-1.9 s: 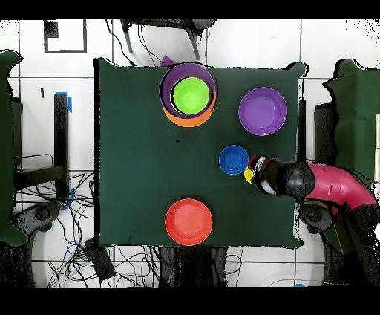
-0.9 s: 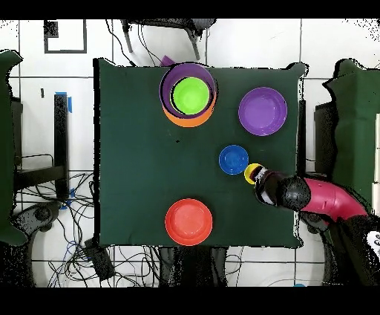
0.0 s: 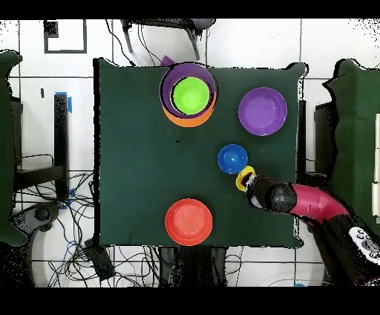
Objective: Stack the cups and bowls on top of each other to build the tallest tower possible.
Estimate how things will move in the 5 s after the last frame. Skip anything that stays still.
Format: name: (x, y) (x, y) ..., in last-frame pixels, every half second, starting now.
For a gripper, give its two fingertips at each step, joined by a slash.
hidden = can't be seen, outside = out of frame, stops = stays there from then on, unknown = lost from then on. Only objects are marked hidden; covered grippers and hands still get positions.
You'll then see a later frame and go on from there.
small yellow cup: (246, 178) (247, 177) (250, 174) (252, 169) (252, 155) (245, 127) (237, 97) (237, 79) (231, 67) (216, 61) (204, 59)
gripper: (250, 180)/(252, 181) (253, 179)/(253, 179) (256, 176)/(256, 176) (260, 176)/(260, 176) (261, 157)/(261, 157) (256, 129)/(256, 129) (251, 101)/(251, 101) (256, 84)/(256, 84) (252, 73)/(252, 73) (232, 68)/(232, 68) (218, 64)/(218, 64)

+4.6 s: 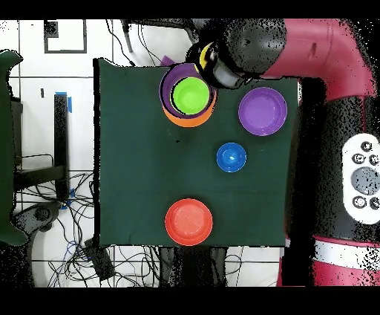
small yellow cup: (213, 59) (202, 59) (199, 64) (195, 73) (192, 80) (194, 89) (192, 96) (190, 101) (187, 104) (184, 104) (182, 100)
lime green cup: (191, 96) (191, 96) (191, 96) (191, 96) (191, 96) (191, 96) (191, 96) (191, 98) (192, 103) (191, 105) (191, 100)
gripper: (227, 67)/(227, 67) (217, 64)/(217, 64) (218, 65)/(218, 65) (214, 72)/(214, 72) (209, 82)/(209, 82) (206, 96)/(206, 96) (202, 104)/(202, 104) (199, 108)/(199, 108) (197, 111)/(197, 111) (194, 111)/(194, 111) (192, 107)/(192, 107)

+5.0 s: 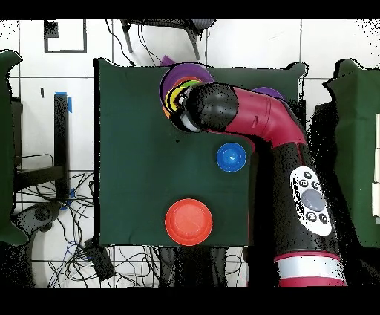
small yellow cup: (182, 100) (180, 96) (180, 96) (181, 97) (183, 96) (184, 96) (186, 95) (187, 95) (190, 94) (194, 94) (196, 94)
lime green cup: (191, 100) (190, 98) (190, 98) (190, 98) (191, 98) (191, 98) (192, 98) (193, 98) (194, 97) (196, 97) (198, 98)
gripper: (192, 107)/(192, 107) (192, 103)/(192, 103) (192, 103)/(192, 103) (193, 103)/(193, 103) (194, 104)/(194, 104) (196, 103)/(196, 103) (197, 103)/(197, 103) (198, 103)/(198, 103) (200, 103)/(200, 103) (204, 103)/(204, 103) (207, 100)/(213, 106)

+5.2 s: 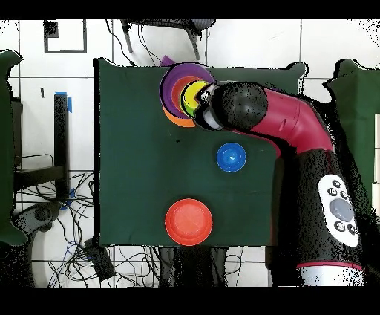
gripper: (206, 98)/(216, 109) (206, 98)/(216, 109) (206, 98)/(216, 109) (206, 98)/(215, 108) (210, 103)/(210, 103) (210, 103)/(210, 103) (210, 103)/(210, 103) (206, 99)/(214, 107) stops

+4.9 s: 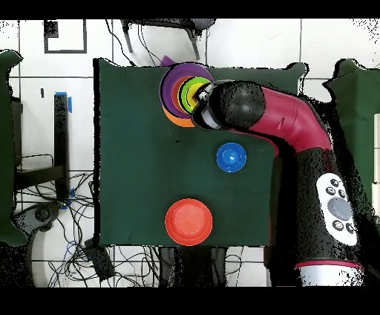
gripper: (205, 97)/(214, 108) (207, 91)/(216, 102) (208, 88)/(218, 99) (213, 86)/(224, 98) (239, 90)/(249, 102) (279, 102)/(288, 115) (293, 118)/(301, 129) (286, 130)/(294, 141) (277, 140)/(285, 150) (267, 152)/(274, 161) (251, 157)/(259, 165)

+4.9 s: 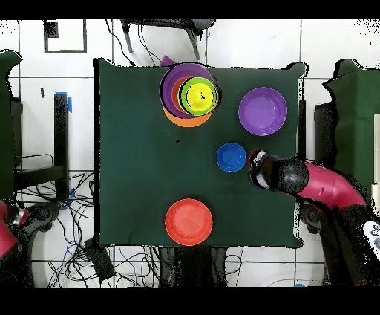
gripper: (252, 157)/(260, 165) (237, 153)/(246, 160) (233, 152)/(242, 159) (231, 156)/(239, 163) (229, 158)/(238, 165) (229, 156)/(237, 164) (231, 151)/(236, 156) (235, 153)/(235, 153) (236, 149)/(242, 154) (244, 153)/(252, 161) (252, 157)/(259, 165)

